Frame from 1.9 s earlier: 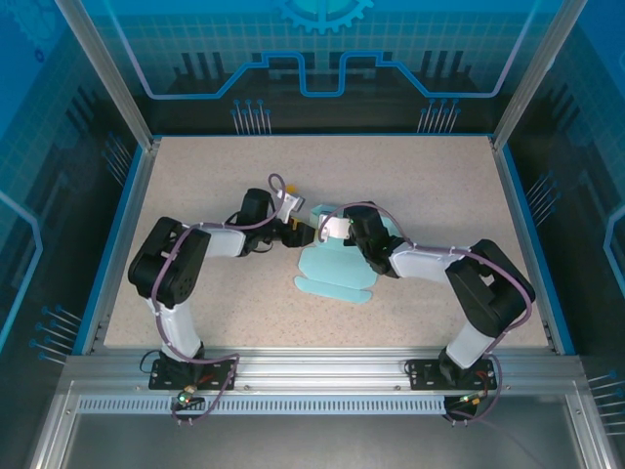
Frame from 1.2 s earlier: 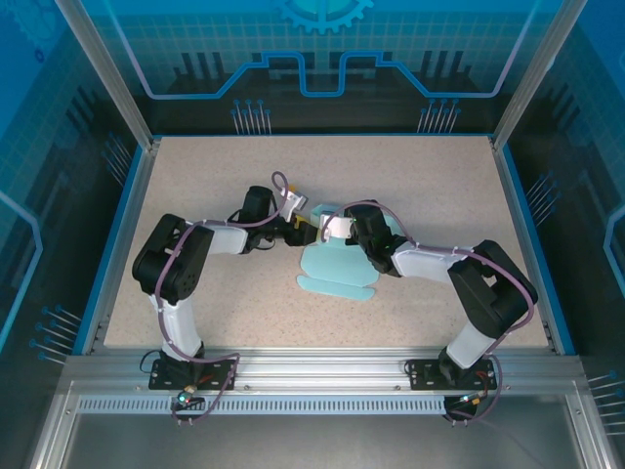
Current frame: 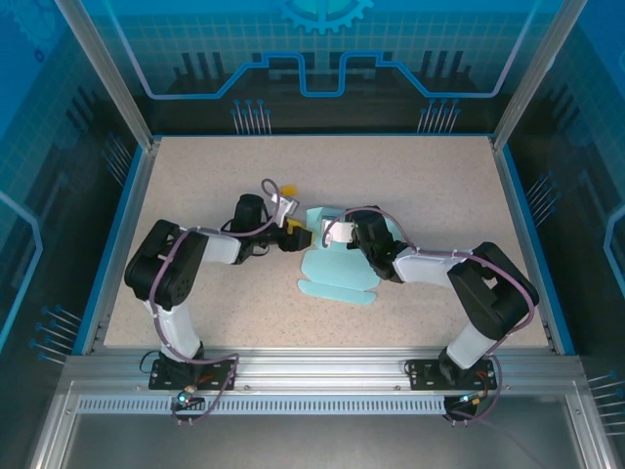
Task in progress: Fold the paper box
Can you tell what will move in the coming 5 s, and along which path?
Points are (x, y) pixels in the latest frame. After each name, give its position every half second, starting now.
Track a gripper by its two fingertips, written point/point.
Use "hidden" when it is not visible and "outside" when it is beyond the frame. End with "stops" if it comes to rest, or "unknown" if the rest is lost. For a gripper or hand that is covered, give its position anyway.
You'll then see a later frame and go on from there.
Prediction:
robot's left gripper: (304, 228)/(315, 235) (285, 220)/(296, 224) (299, 221)/(310, 226) (310, 225)/(320, 232) (313, 223)/(325, 231) (314, 222)/(328, 231) (312, 221)/(328, 230) (314, 222)/(326, 228) (316, 220)/(324, 223) (317, 220)/(322, 221) (316, 221)/(319, 221)

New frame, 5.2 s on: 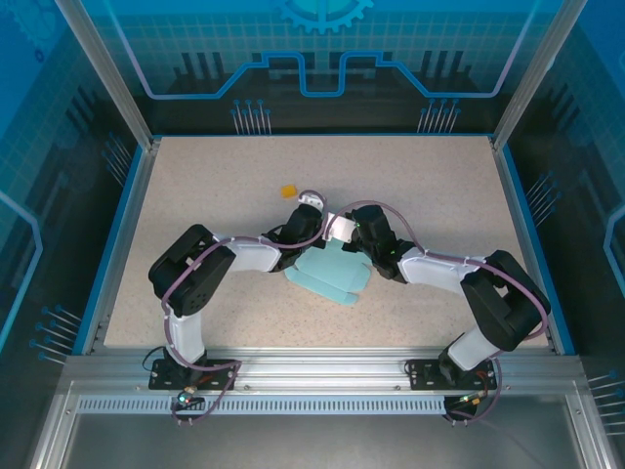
robot's left gripper: (316, 220)/(318, 221) (309, 217)/(319, 220) (301, 223)/(318, 228) (297, 227)/(316, 233) (306, 226)/(316, 229) (309, 225)/(314, 225) (307, 224)/(318, 225) (305, 220)/(322, 224) (304, 218)/(320, 222) (295, 211)/(315, 216) (293, 198)/(310, 197)

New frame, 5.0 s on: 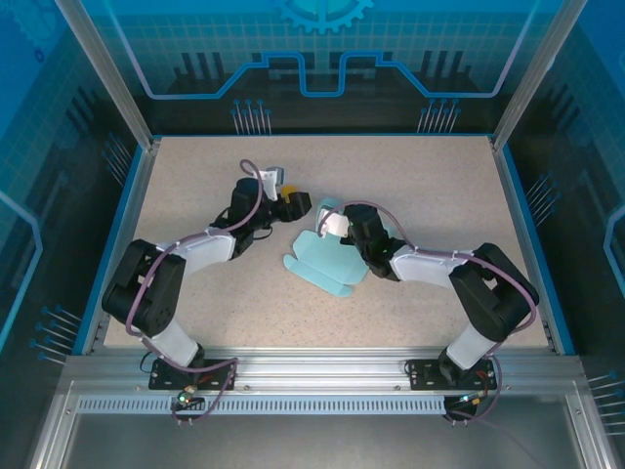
light blue paper box: (341, 247) (341, 248) (340, 247) (340, 247) (339, 248) (336, 249) (334, 249) (334, 250) (331, 248) (326, 247) (321, 240)
robot's left gripper: (292, 198)/(309, 197) (306, 203)/(321, 200) (314, 207)/(324, 203) (317, 207)/(322, 205) (316, 208)/(321, 206) (292, 204)/(305, 201) (300, 216)/(314, 222) (312, 215)/(322, 221) (315, 216)/(319, 219) (313, 217)/(315, 218) (297, 211)/(299, 211)
robot's right gripper: (346, 209)/(347, 208) (343, 211)/(344, 210) (343, 211)/(344, 210) (343, 211)/(343, 211) (343, 213)/(343, 212) (341, 216)/(342, 215) (344, 212)/(345, 211) (344, 213)/(344, 212) (344, 213)/(345, 212) (342, 216)/(346, 208) (337, 207)/(354, 190)

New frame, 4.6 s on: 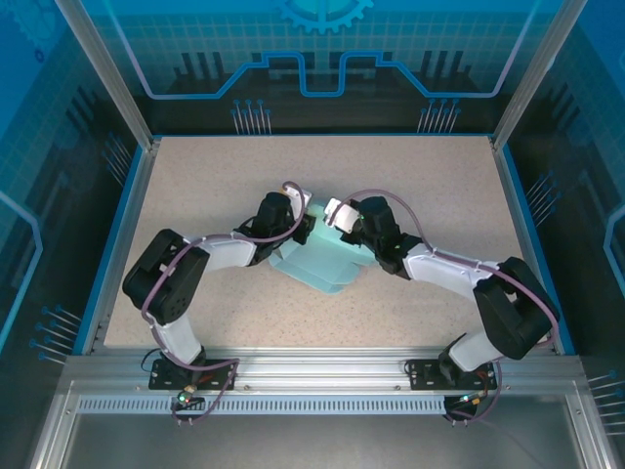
light blue paper box: (325, 246) (320, 238) (317, 234) (315, 233) (314, 234) (312, 235) (312, 234) (312, 228) (313, 225) (314, 223) (316, 220)
robot's left gripper: (311, 217)/(313, 218) (295, 210)/(297, 210) (291, 213)/(293, 213) (289, 213)/(292, 213) (285, 219)/(288, 219) (284, 216)/(287, 216) (284, 214)/(287, 214) (284, 210)/(287, 211) (285, 208)/(287, 208) stops
robot's right gripper: (340, 215)/(346, 205) (337, 205)/(356, 189) (337, 218)/(356, 208) (322, 213)/(340, 207) (326, 219)/(343, 214) (339, 242)/(358, 238) (340, 243)/(360, 240) (336, 232)/(355, 230) (333, 227)/(351, 224) (339, 225)/(357, 219) (337, 221)/(353, 213)

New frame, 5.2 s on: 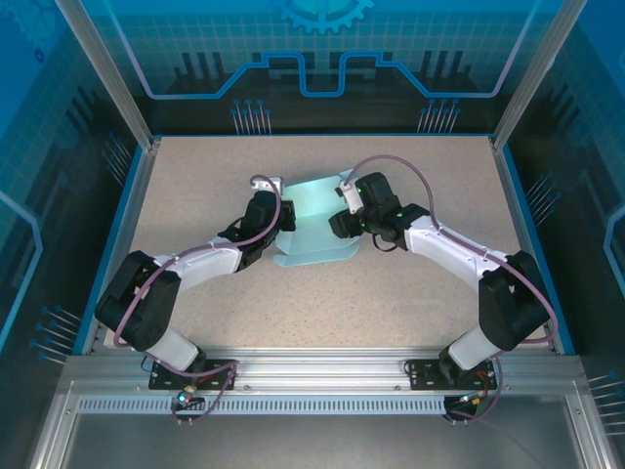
light blue paper box: (316, 219) (319, 220) (317, 218) (317, 218) (317, 218) (318, 228) stops
robot's right gripper: (334, 221)/(350, 213) (342, 221)/(358, 214) (343, 218)/(359, 212) (336, 217)/(349, 210) (339, 222)/(354, 214) (346, 213)/(362, 207) (342, 219)/(360, 214) (342, 234)/(361, 232) (345, 237)/(365, 234) (351, 234)/(371, 232) (348, 237)/(367, 235)

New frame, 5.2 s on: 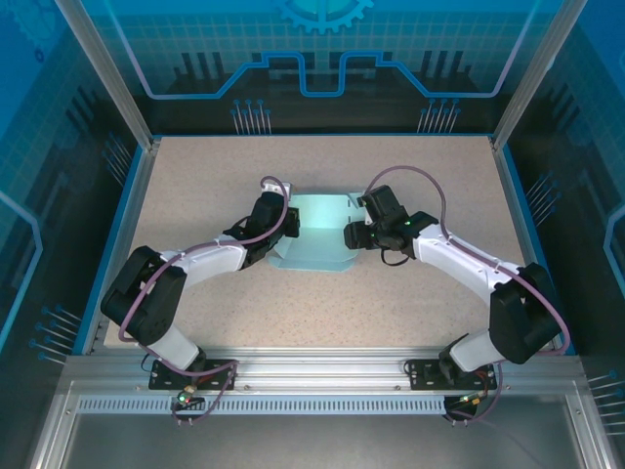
robot's right gripper: (351, 236)/(370, 234) (347, 233)/(364, 230) (337, 222)/(352, 217) (332, 223)/(345, 218) (330, 226)/(344, 219) (349, 208)/(366, 199) (382, 207)/(396, 205) (359, 215)/(370, 213) (351, 214)/(361, 211) (344, 216)/(352, 213) (337, 213)/(348, 209)

